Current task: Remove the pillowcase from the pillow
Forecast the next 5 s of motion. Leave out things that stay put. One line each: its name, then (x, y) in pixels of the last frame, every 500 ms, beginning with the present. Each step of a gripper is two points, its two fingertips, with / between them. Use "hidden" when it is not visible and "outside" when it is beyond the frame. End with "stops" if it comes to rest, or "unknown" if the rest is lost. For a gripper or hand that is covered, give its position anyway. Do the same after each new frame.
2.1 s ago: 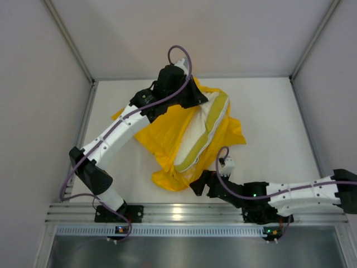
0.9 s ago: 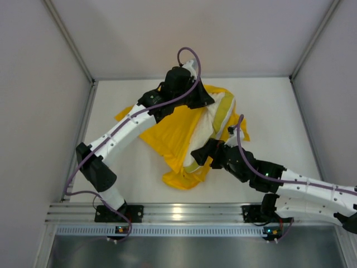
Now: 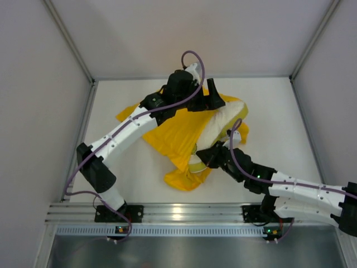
yellow pillowcase: (182, 128) (191, 123) (191, 122) (192, 122) (200, 128) (212, 138) (205, 127) (200, 125) (194, 121) (185, 118) (177, 118)
white pillow with olive-green edge: (201, 126) (207, 124) (210, 123) (211, 124) (233, 137) (235, 137) (226, 133) (224, 132) (215, 131) (206, 130) (197, 132)
robot's left gripper: (206, 105)/(224, 103) (175, 120)/(189, 119) (178, 155)/(193, 154) (190, 154)/(195, 152) (174, 137)/(174, 137) (176, 146)/(188, 141) (169, 133)/(183, 136) (182, 146)/(197, 151) (186, 159)/(197, 154) (190, 167)/(194, 154) (188, 162)/(189, 148)
robot's right gripper: (198, 151)/(199, 151) (209, 148)/(210, 148) (214, 148)/(215, 148) (216, 150)/(217, 150) (234, 155)/(235, 155) (230, 144)/(231, 144) (219, 147)/(220, 147) (218, 147)/(219, 147) (211, 139)/(211, 139) (201, 143)/(202, 143) (191, 150)/(192, 150)

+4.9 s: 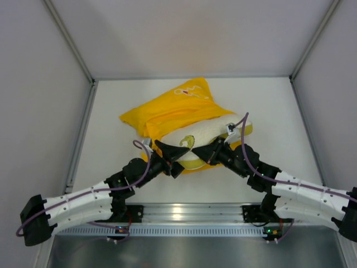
yellow pillowcase: (178, 118) (168, 119) (142, 135) (139, 141) (137, 146) (138, 147) (138, 151) (142, 156) (145, 148) (148, 132) (152, 126)
white pillow with olive-green edge: (198, 132) (185, 133) (159, 133) (157, 134) (157, 135) (158, 134) (162, 134) (170, 125) (185, 134) (189, 131) (192, 129)
robot's left gripper: (189, 161)/(189, 148) (180, 152)/(180, 151) (152, 151)/(153, 150) (150, 154)/(150, 153) (146, 146)/(146, 145) (147, 145)/(147, 144) (148, 143)/(148, 143) (160, 132)/(160, 131) (182, 137)/(182, 136) (192, 137)/(193, 137) (200, 143)/(201, 143)
robot's right gripper: (193, 149)/(193, 150) (186, 154)/(199, 153) (219, 161)/(232, 163) (213, 147)/(225, 150) (199, 138)/(208, 137) (195, 134)/(199, 134) (189, 133)/(189, 133) (179, 121)/(179, 121) (224, 113)/(234, 121) (230, 147)/(240, 156) (224, 145)/(227, 157)

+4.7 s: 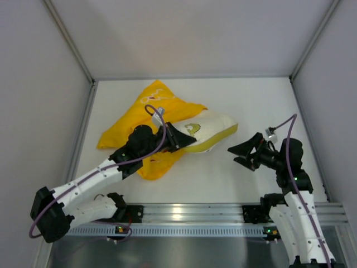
yellow pillowcase: (149, 127) (154, 125) (163, 119) (180, 110) (195, 111) (191, 123) (190, 123) (189, 123) (189, 124) (189, 126) (191, 128)
white pillow with olive-green edge: (190, 129) (194, 129) (203, 126) (216, 121) (226, 126) (225, 136) (225, 137) (225, 137) (225, 137) (229, 134) (236, 117)
robot's left gripper: (195, 140)/(195, 139) (203, 145)/(204, 145) (209, 149)/(210, 149) (186, 148)/(201, 147) (155, 144)/(172, 136) (136, 140)/(148, 127) (132, 146)/(140, 130) (138, 141)/(143, 124) (136, 138)/(139, 124) (136, 132)/(136, 132) (128, 134)/(128, 134)
robot's right gripper: (229, 148)/(234, 158) (218, 142)/(220, 156) (209, 136)/(210, 152) (227, 131)/(228, 132) (233, 138)/(234, 138) (232, 148)/(232, 148) (232, 148)/(232, 149) (232, 149)/(232, 149) (232, 148)/(232, 148) (232, 147)/(232, 148) (246, 115)/(246, 115)

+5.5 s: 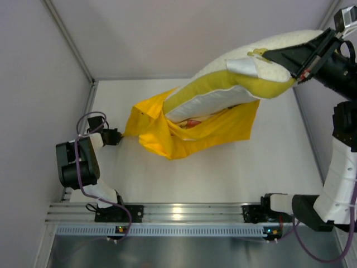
yellow pillowcase: (190, 127) (194, 115) (211, 129) (212, 129) (216, 131) (221, 131) (220, 131) (221, 131) (214, 126) (205, 120) (208, 117)
white pillow with olive-green edge: (240, 80) (271, 53) (296, 42) (270, 65) (268, 77) (279, 60) (267, 72) (218, 91) (174, 98) (146, 104) (119, 138)
robot's left gripper: (122, 137)/(122, 137) (115, 136)/(115, 136) (109, 138)/(109, 138) (110, 126)/(110, 126) (166, 108)/(166, 108) (204, 117)/(213, 111) (155, 119)/(171, 108) (135, 130)/(149, 120) (119, 126)/(128, 121) (116, 125)/(125, 122) (116, 126)/(125, 124)
robot's right gripper: (264, 53)/(264, 54) (323, 12)/(322, 13) (347, 9)/(346, 10) (279, 50)/(279, 51) (283, 52)/(284, 53) (295, 43)/(295, 43) (286, 53)/(286, 53) (218, 80)/(218, 80) (164, 84)/(164, 83) (145, 96)/(145, 95) (152, 154)/(152, 154)

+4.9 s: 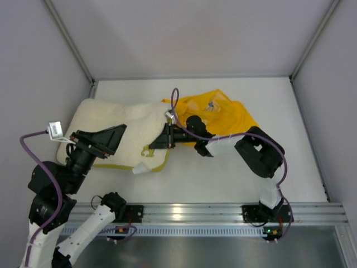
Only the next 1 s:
white pillow with olive-green edge: (117, 135) (129, 150) (129, 151)
robot's left gripper: (116, 126)/(124, 124) (128, 129)/(138, 125) (136, 133)/(148, 127)
robot's right gripper: (148, 147)/(148, 147) (167, 169)/(168, 169) (179, 167)/(194, 164)

